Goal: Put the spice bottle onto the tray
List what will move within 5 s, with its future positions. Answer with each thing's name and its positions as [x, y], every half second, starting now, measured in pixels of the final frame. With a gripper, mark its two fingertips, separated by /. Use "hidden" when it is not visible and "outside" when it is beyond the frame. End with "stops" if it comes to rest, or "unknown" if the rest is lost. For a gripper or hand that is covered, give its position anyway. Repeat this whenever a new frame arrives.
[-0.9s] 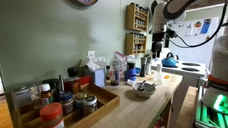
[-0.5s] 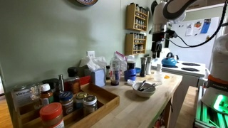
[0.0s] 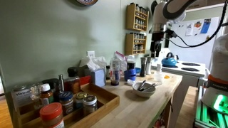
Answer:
dark pepper grinder with silver top: [143, 67] [143, 67] [143, 67] [143, 67] [143, 67] [142, 67] [142, 67] [141, 59] [135, 52] [126, 54] [120, 57]
gripper: [157, 57]/[153, 58] [148, 52]/[142, 52] [148, 53]/[141, 53] [149, 57]/[143, 58] [146, 59]/[140, 59] [145, 59]/[138, 59] [144, 60]/[139, 61] [141, 53]/[137, 53] [138, 42]/[135, 41] [124, 46]/[123, 44] [122, 47]/[120, 45]

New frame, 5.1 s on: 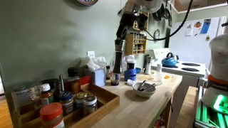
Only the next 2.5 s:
dark pepper grinder with silver top: [119, 57] [106, 58] [89, 65] [89, 70] [92, 75] [91, 79]
gripper: [119, 47]/[117, 46] [106, 47]/[104, 49] [89, 52]/[87, 54] [87, 58]/[85, 61] [90, 62]/[87, 66] [90, 66]/[86, 69]

